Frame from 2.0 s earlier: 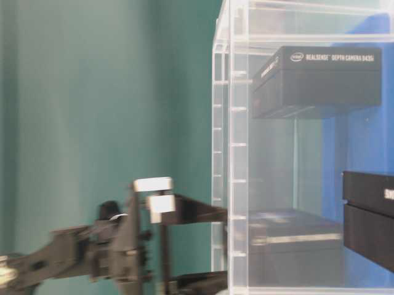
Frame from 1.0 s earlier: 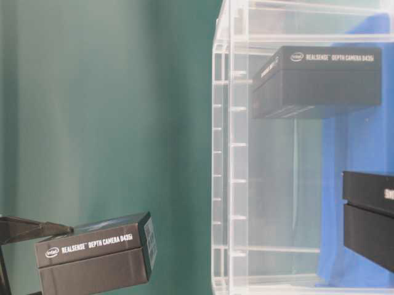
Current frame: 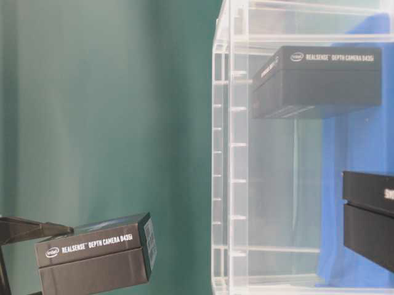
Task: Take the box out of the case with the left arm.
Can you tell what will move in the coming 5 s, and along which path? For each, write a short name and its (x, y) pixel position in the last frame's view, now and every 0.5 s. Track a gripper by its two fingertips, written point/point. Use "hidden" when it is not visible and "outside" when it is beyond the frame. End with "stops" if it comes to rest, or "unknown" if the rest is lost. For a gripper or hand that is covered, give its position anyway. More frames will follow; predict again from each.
black RealSense camera box: (96, 256) (96, 256) (96, 261) (96, 274) (95, 288) (177, 292) (277, 294) hidden hidden hidden hidden
robot's left gripper: (79, 281)/(67, 228) (79, 281)/(67, 228) (79, 281)/(66, 228) outside/(54, 238) outside/(5, 286) outside outside outside outside outside outside

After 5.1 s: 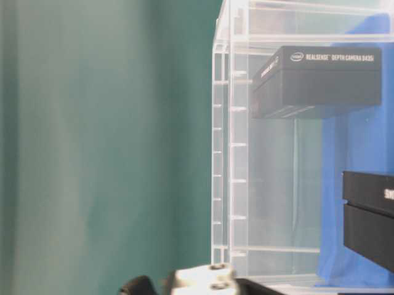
robot's left gripper: outside outside outside outside outside outside outside outside outside outside/(154, 257) (170, 228)/(156, 157)

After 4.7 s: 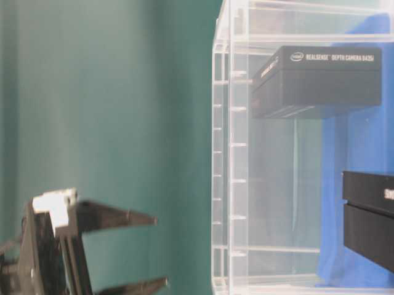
robot's left gripper: (164, 288)/(150, 216) (178, 193)/(163, 122) (204, 121)/(188, 52) (204, 119)/(190, 50) (205, 119)/(191, 49) (206, 119)/(192, 49) (209, 121)/(196, 52) (225, 128)/(214, 58) (243, 124)/(232, 55) (260, 128)/(250, 60) (270, 125)/(259, 58)

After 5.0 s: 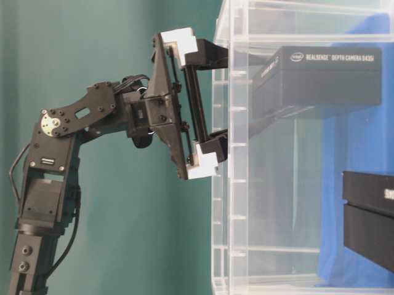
black RealSense camera box: (316, 82) (316, 83) (316, 83) (312, 82) (256, 74) (168, 71) (80, 75) (97, 79) (103, 81) (99, 75) (90, 52)
robot's left gripper: (270, 125)/(259, 57) (287, 124)/(278, 57) (293, 116)/(285, 66) (293, 113)/(284, 62) (241, 114)/(227, 64) (148, 104)/(129, 54) (89, 113)/(67, 64) (109, 118)/(90, 68) (109, 118)/(91, 69) (108, 117)/(90, 66) (102, 99)/(79, 33)

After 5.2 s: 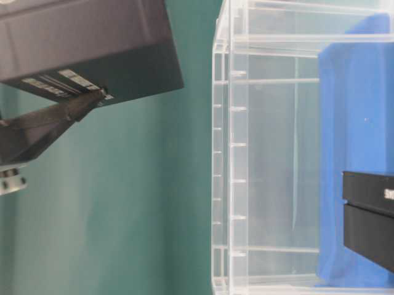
black RealSense camera box: (85, 40) (84, 43) (156, 46) (303, 52) (373, 65) (391, 76) (391, 75) (391, 71) (391, 65) stops
robot's left gripper: (101, 95)/(75, 17) (95, 98)/(66, 0) (139, 119)/(116, 25) (293, 110)/(269, 17) (391, 125)/(365, 32) outside outside outside (350, 128)/(315, 12) (240, 80)/outside (241, 96)/outside

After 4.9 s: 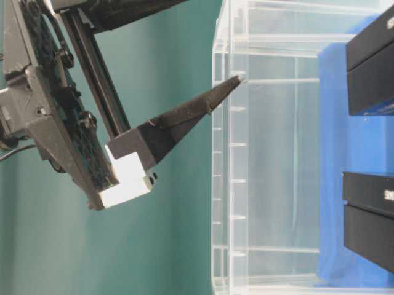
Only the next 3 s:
robot's left gripper: (238, 93)/outside (202, 166)/(159, 56) outside/(128, 235) outside outside outside outside

